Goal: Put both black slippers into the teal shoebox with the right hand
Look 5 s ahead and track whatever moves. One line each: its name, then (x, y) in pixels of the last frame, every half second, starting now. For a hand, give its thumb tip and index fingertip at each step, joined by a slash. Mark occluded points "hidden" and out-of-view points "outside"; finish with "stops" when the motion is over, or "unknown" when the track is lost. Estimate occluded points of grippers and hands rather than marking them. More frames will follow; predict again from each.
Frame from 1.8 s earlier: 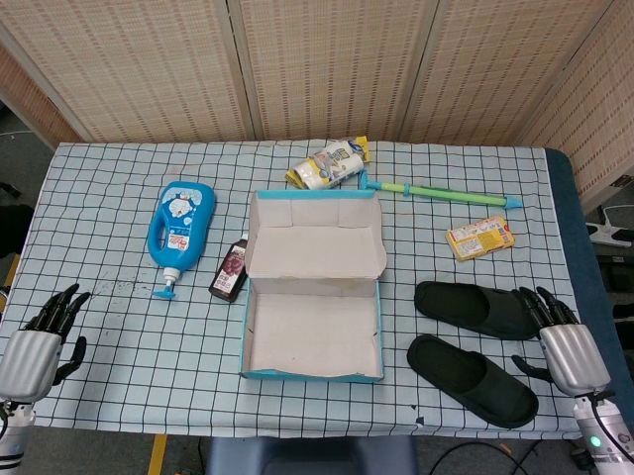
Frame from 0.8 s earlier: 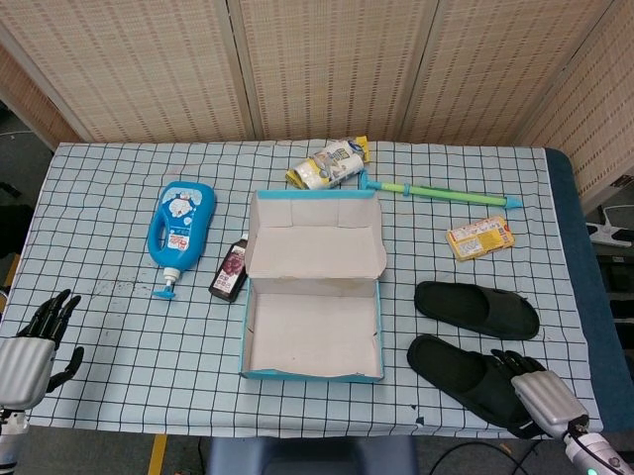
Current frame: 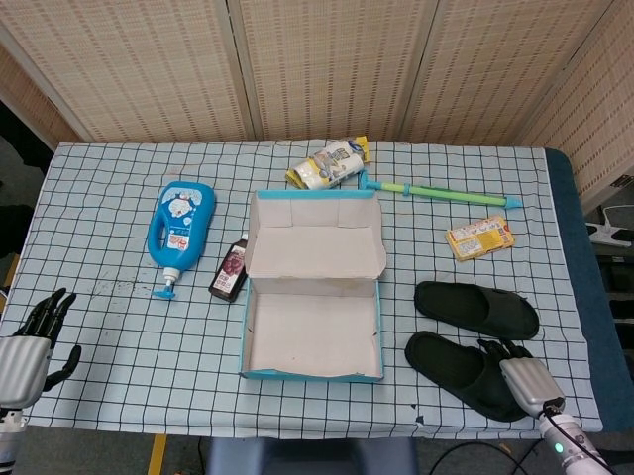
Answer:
black slipper: (470, 377) (472, 372) (473, 345) (371, 332) (300, 342) (308, 348) (316, 357) (311, 353) stops
left robot hand: (78, 346)/(75, 294) (77, 346)/(74, 294) (75, 346)/(71, 294) (63, 343)/(57, 292) (60, 343)/(54, 292) (60, 344)/(54, 292) (64, 345)/(58, 293) (66, 345)/(61, 293) stops
right robot hand: (490, 396)/(478, 340) (492, 390)/(483, 347) (502, 369)/(496, 322) (404, 346)/(384, 301) (329, 346)/(310, 309) (334, 351)/(316, 317) (338, 357)/(323, 326) (347, 334)/(319, 292) (454, 331)/(442, 262) (499, 340)/(492, 275) (493, 334)/(488, 276)

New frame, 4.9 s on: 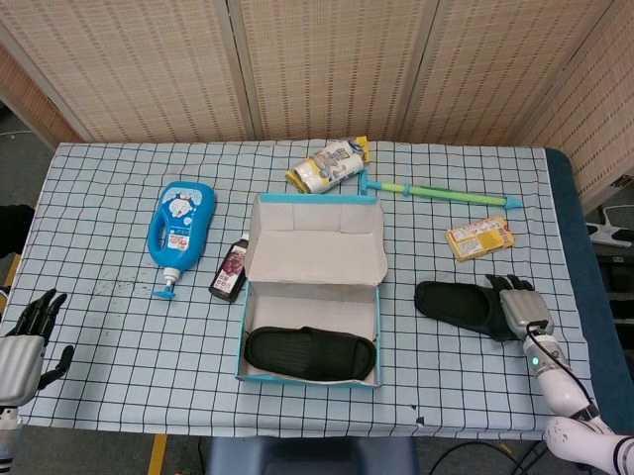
black slipper: (311, 353) (311, 353) (311, 353) (311, 353) (311, 353) (316, 353) (327, 352) (331, 351) (327, 355) stops
black slipper: (477, 310) (479, 303) (451, 283) (378, 280) (310, 296) (303, 311) (316, 311) (322, 310) (316, 314) stops
teal shoebox: (313, 290) (313, 290) (313, 290) (313, 290) (313, 290) (316, 289) (324, 287) (330, 286) (324, 289) stops
left robot hand: (70, 346)/(66, 294) (69, 346)/(65, 294) (69, 346)/(65, 294) (66, 346)/(61, 293) (60, 345)/(54, 292) (59, 345)/(53, 292) (60, 345)/(54, 293) (60, 345)/(53, 293) (58, 343)/(52, 292) stops
right robot hand: (492, 336)/(486, 275) (497, 324)/(492, 280) (471, 314)/(470, 263) (400, 310)/(396, 262) (327, 320)/(320, 279) (312, 334)/(306, 296) (324, 336)/(317, 299) (331, 334)/(322, 295) (329, 335)/(316, 287) (323, 339)/(307, 290) (301, 346)/(288, 314)

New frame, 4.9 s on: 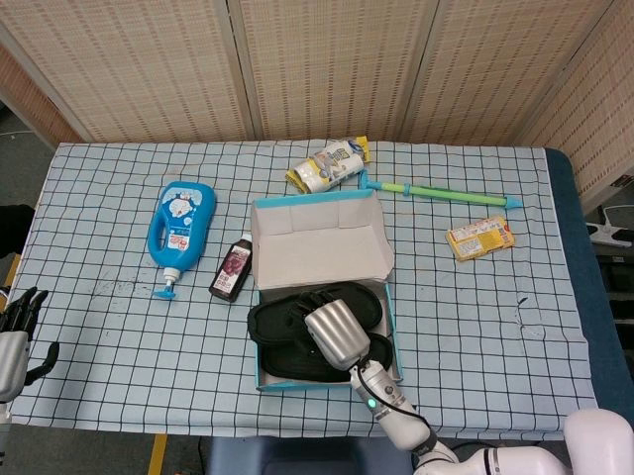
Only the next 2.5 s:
black slipper: (326, 355) (328, 357) (336, 360) (348, 361) (341, 359) (341, 359)
black slipper: (315, 315) (317, 318) (327, 321) (343, 321) stops
teal shoebox: (323, 289) (324, 291) (333, 293) (349, 294) stops
right robot hand: (302, 345)/(289, 313) (295, 346)/(283, 318) (298, 346)/(288, 319) (309, 344)/(302, 315) (321, 327)/(306, 298) (429, 316)/(415, 272)

